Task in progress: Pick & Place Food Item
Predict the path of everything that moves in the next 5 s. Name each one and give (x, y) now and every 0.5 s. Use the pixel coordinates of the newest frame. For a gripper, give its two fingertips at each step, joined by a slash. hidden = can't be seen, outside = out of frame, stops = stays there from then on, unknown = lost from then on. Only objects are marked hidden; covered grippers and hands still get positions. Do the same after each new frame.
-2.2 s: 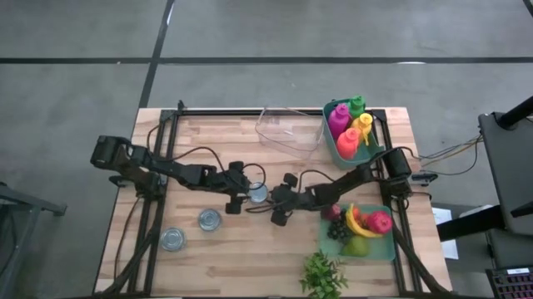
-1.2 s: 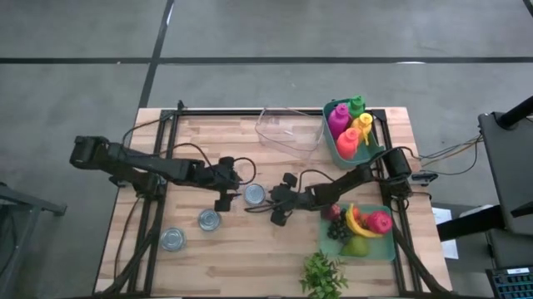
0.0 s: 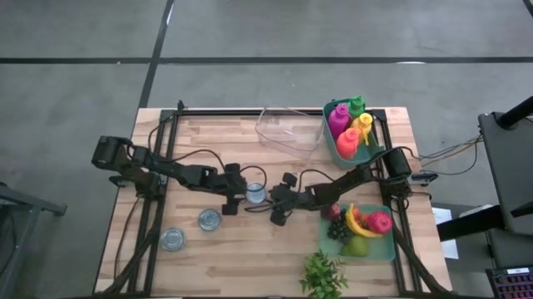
small can with pink label: (257, 194) (257, 192) (256, 192) (254, 189) (257, 184) stops
robot's left gripper: (245, 186)/(245, 199) (246, 186)/(245, 198) (246, 186)/(245, 198) (245, 186)/(244, 199) (249, 185)/(248, 198) (249, 185)/(248, 198) (248, 183)/(249, 195) (244, 177)/(250, 187) (232, 184)/(242, 192) (245, 183)/(254, 193) (250, 174)/(260, 183)
robot's right gripper: (265, 199)/(268, 192) (263, 199)/(266, 191) (263, 199)/(265, 191) (256, 199)/(258, 191) (250, 200)/(252, 191) (252, 197)/(254, 189) (257, 194)/(259, 185) (279, 176)/(284, 169) (284, 175)/(289, 168) (289, 171)/(294, 164) (295, 165)/(301, 158)

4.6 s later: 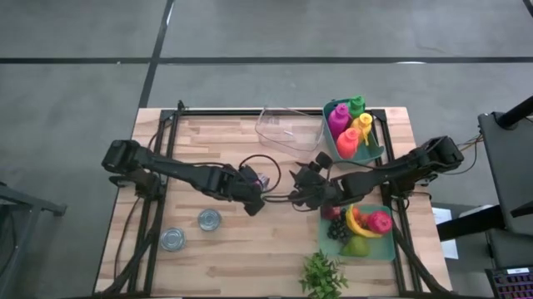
small can with pink label: (261, 183) (259, 184) (257, 185) (257, 187) (257, 188) hidden hidden hidden hidden hidden (262, 121)
robot's left gripper: (246, 182)/(255, 192) (252, 174)/(262, 183) (255, 175)/(263, 186) (251, 178)/(259, 188) (251, 189)/(260, 199) (257, 184)/(265, 193) (258, 182)/(266, 191) (260, 184)/(264, 189) (260, 184)/(264, 189) (262, 172)/(266, 178) (256, 121)/(261, 127)
robot's right gripper: (290, 170)/(295, 163) (296, 163)/(302, 156) stops

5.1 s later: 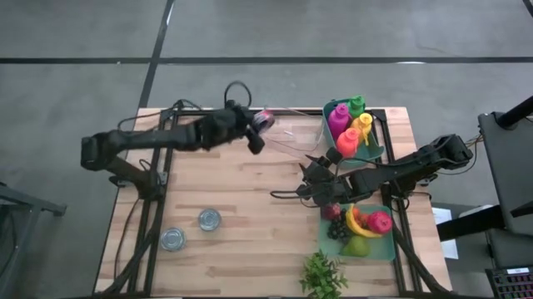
small can with pink label: (262, 121) (270, 110) (275, 116) (276, 121) (276, 124) (275, 127) stops
robot's left gripper: (262, 117)/(266, 123) (269, 106)/(273, 111) (275, 114)/(279, 119) (271, 123)/(275, 127) (270, 125)/(274, 130) (270, 122)/(278, 130) (270, 117)/(280, 127) (263, 93)/(273, 104) (245, 102)/(252, 118) (234, 156)/(239, 172) (223, 183)/(231, 195)

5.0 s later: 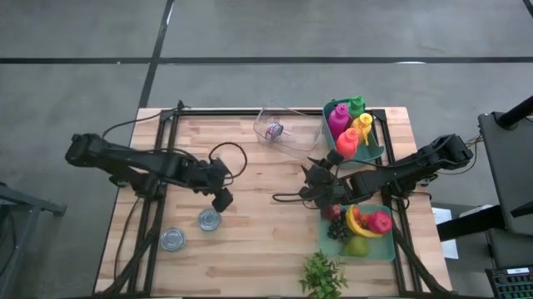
silver tin can: (209, 220) (209, 220) (210, 220) (223, 217) (231, 210) (236, 206) (241, 204) stops
robot's left gripper: (223, 183)/(231, 195) (207, 205)/(218, 212) (205, 213)/(216, 220) (223, 211)/(232, 217) (227, 202)/(235, 208) (241, 202)/(249, 209) (246, 186)/(254, 195) (235, 204)/(240, 215) (226, 200)/(226, 215) (230, 201)/(229, 216) (232, 196)/(232, 211)
robot's right gripper: (302, 165)/(307, 158) (302, 165)/(307, 158) (302, 165)/(307, 158) (302, 165)/(307, 158) (302, 165)/(307, 158) (302, 165)/(307, 158) (298, 164)/(304, 158) (294, 171)/(300, 164) (282, 182)/(286, 175) (281, 181)/(285, 174) (271, 202)/(271, 194)

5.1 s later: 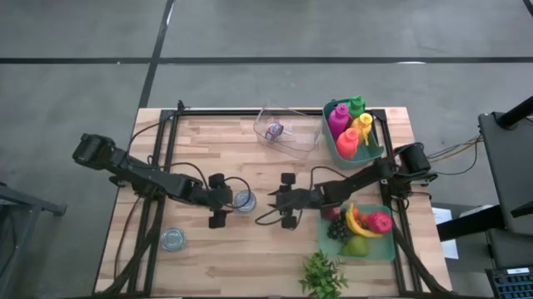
silver tin can: (244, 202) (244, 202) (242, 202) (243, 202) (245, 202) (249, 202) (253, 202) (257, 202) stops
robot's left gripper: (232, 196)/(232, 211) (230, 195)/(231, 210) (234, 195)/(235, 211) (234, 195)/(235, 211) (237, 196)/(238, 211) (237, 196)/(237, 211) (245, 197)/(246, 213) (251, 196)/(251, 211) (250, 195)/(251, 211) (250, 196)/(250, 211) (250, 202)/(251, 217)
robot's right gripper: (269, 203)/(269, 195) (259, 202)/(259, 194) (253, 205)/(254, 197) (253, 205)/(253, 197) (246, 205)/(246, 197) (262, 199)/(262, 191) (269, 202)/(270, 194) (274, 207)/(275, 199) (268, 207)/(269, 199) (261, 206)/(262, 197) (256, 206)/(257, 197)

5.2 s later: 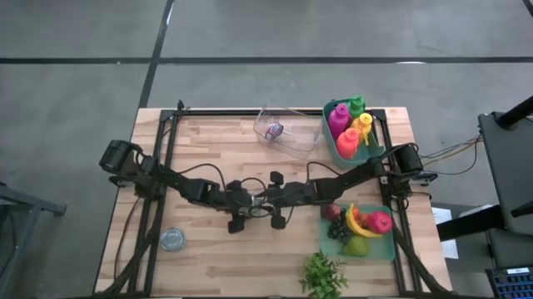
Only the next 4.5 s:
silver tin can: (257, 206) (268, 215) (271, 217) (271, 217) (268, 216) (263, 211) (262, 209) (264, 207) (267, 204) (267, 203)
robot's left gripper: (250, 204)/(251, 218) (249, 207)/(250, 221) (259, 205)/(258, 221) (261, 205)/(259, 220) (264, 202)/(262, 218) (260, 202)/(258, 218) (254, 202)/(253, 217) (262, 199)/(261, 214) (265, 194)/(265, 210) (258, 193)/(258, 209)
robot's right gripper: (255, 205)/(255, 197) (256, 205)/(256, 197) (266, 208)/(266, 200) (283, 203)/(285, 195) (280, 221)/(281, 213) (273, 202)/(276, 195) (273, 222)/(273, 214) (272, 219)/(272, 211) (274, 207)/(276, 199) (280, 208)/(282, 200)

